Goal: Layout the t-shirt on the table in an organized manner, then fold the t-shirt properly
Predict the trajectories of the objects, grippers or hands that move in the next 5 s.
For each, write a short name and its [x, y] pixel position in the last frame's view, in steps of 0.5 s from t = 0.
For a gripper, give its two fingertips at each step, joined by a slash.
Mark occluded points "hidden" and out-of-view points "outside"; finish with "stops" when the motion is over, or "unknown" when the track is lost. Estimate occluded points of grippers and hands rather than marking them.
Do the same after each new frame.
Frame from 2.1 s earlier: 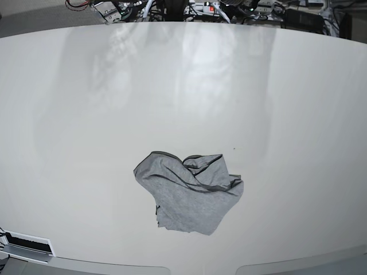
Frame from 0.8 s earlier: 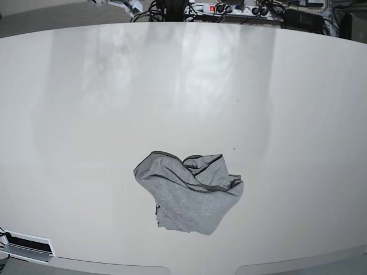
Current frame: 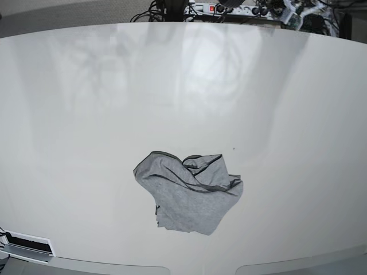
grey t-shirt: [190, 191] [190, 191] [190, 191] [190, 191] [190, 191] [190, 191] [193, 198] [206, 203] [228, 201] [223, 191] [202, 175]
robot's left gripper: [278, 2]/[278, 2] [298, 102]/[297, 101] [307, 128]/[307, 128] [296, 135]/[295, 135] stops
robot's right gripper: outside [118, 74]/[117, 75] [143, 148]/[143, 148] [179, 179]/[163, 192] [172, 203]/[171, 204] [182, 178]/[165, 190] [167, 183]/[166, 184] outside [243, 269]/[241, 270] [167, 254]/[140, 268] [225, 139]/[207, 163]

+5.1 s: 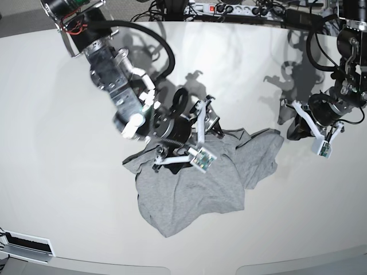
grey t-shirt: [198, 172] [198, 172] [201, 172] [206, 168] [211, 158] [211, 156] [213, 152] [216, 146] [216, 146] [221, 133] [225, 121]
robot's left gripper: [296, 135]/[296, 135] [296, 135]/[296, 135] [296, 135]/[296, 135] [279, 134]/[278, 133] [283, 142]/[266, 130] [246, 129]/[231, 115] [239, 134]/[238, 134] [267, 130]/[267, 129] [255, 128]/[238, 119] [243, 102]/[241, 102] [271, 106]/[270, 105]
robot's right gripper: [224, 138]/[205, 162] [222, 154]/[208, 168] [230, 184]/[229, 185] [262, 134]/[261, 136] [281, 109]/[281, 110] [271, 95]/[271, 97] [278, 104]/[274, 115] [257, 173]/[244, 189] [225, 187]/[210, 201] [225, 187]/[211, 201] [253, 167]/[242, 184]

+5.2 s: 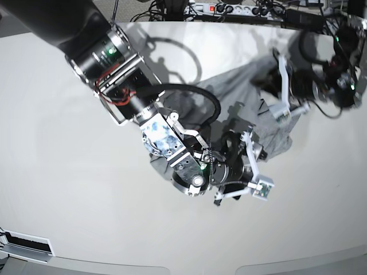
grey t-shirt: [227, 116] [227, 110] [229, 106] [230, 109] [234, 108] [245, 98] [244, 100] [240, 112] [234, 146] [244, 175] [241, 162]
robot's left gripper: [261, 84]/[260, 83] [243, 61]/[242, 60] [226, 52]/[225, 51] [258, 63]/[257, 61] [287, 116]/[286, 115] [301, 129]/[300, 128] [303, 131]/[302, 130] [301, 131]/[300, 130] [329, 152]/[328, 151] [356, 194]/[355, 193] [338, 172]/[337, 171]
robot's right gripper: [265, 159]/[254, 178] [262, 142]/[252, 161] [245, 143]/[234, 161] [184, 153]/[184, 153] [190, 110]/[190, 111] [244, 134]/[242, 138] [236, 143]/[222, 156] [232, 162]/[230, 163] [155, 235]/[153, 237] [140, 265]/[138, 266] [129, 243]/[127, 244]

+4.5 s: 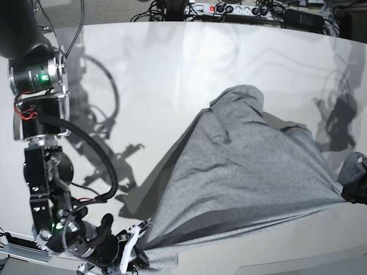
grey t-shirt: [244, 175] [241, 162] [247, 165] [251, 167] [251, 167] [251, 167] [251, 168] [251, 168] [236, 155] [214, 137] [221, 136]
robot's left gripper: [356, 194]/[355, 193] [338, 172]/[337, 171] [347, 193]/[344, 191] [354, 179]/[338, 166] [334, 111]/[320, 97] [306, 114]/[288, 102] [320, 135]/[301, 126] [327, 144]/[307, 139] [334, 153]/[315, 148] [334, 149]/[315, 144] [331, 147]/[313, 142]
robot's right gripper: [140, 265]/[138, 266] [129, 243]/[127, 244] [153, 254]/[142, 260] [181, 247]/[161, 264] [176, 175]/[159, 191] [178, 161]/[161, 177] [206, 136]/[186, 149] [225, 135]/[205, 145] [211, 126]/[209, 128] [164, 106]/[162, 108] [243, 147]/[242, 149]

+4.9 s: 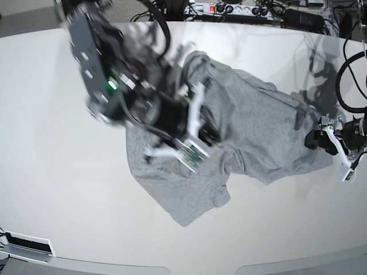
grey t-shirt: [219, 133] [229, 146] [228, 147] [227, 148] [227, 148] [224, 147] [220, 146] [218, 146] [220, 146] [223, 146] [224, 146]
robot's left gripper: [332, 148]/[313, 142] [330, 148]/[311, 142] [323, 146]/[305, 140] [323, 146]/[305, 140] [323, 146]/[305, 140] [322, 147]/[304, 140] [322, 146]/[304, 140] [321, 145]/[303, 138] [307, 145]/[292, 136] [280, 131]/[267, 122] [277, 129]/[263, 120]
robot's right gripper: [229, 139]/[227, 141] [219, 202]/[217, 203] [269, 189]/[252, 211] [210, 104]/[193, 123] [222, 120]/[202, 134] [230, 149]/[228, 151] [213, 97]/[212, 100] [276, 146]/[274, 149] [263, 177]/[240, 202] [220, 145]/[204, 163] [208, 121]/[192, 138]

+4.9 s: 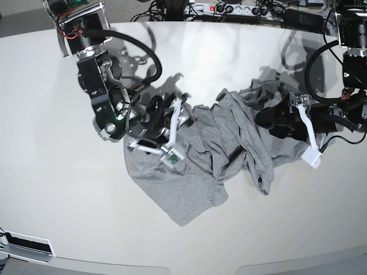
grey t-shirt: [224, 146] [224, 146] [220, 146] [199, 148] stops
robot's left gripper: [277, 129]/[263, 120] [277, 130]/[263, 121] [278, 129]/[265, 119] [278, 127]/[264, 118] [277, 124]/[264, 115] [277, 123]/[264, 114] [277, 123]/[264, 114] [277, 123]/[264, 114] [274, 121]/[262, 112] [242, 122]/[230, 114] [217, 137]/[199, 136]
robot's right gripper: [197, 126]/[180, 141] [185, 136]/[184, 138] [120, 183]/[118, 184] [117, 166]/[96, 177] [191, 129]/[174, 148] [177, 111]/[164, 121] [190, 115]/[174, 129] [168, 127]/[167, 128] [169, 157]/[168, 159] [148, 170]/[146, 171] [140, 153]/[139, 155]

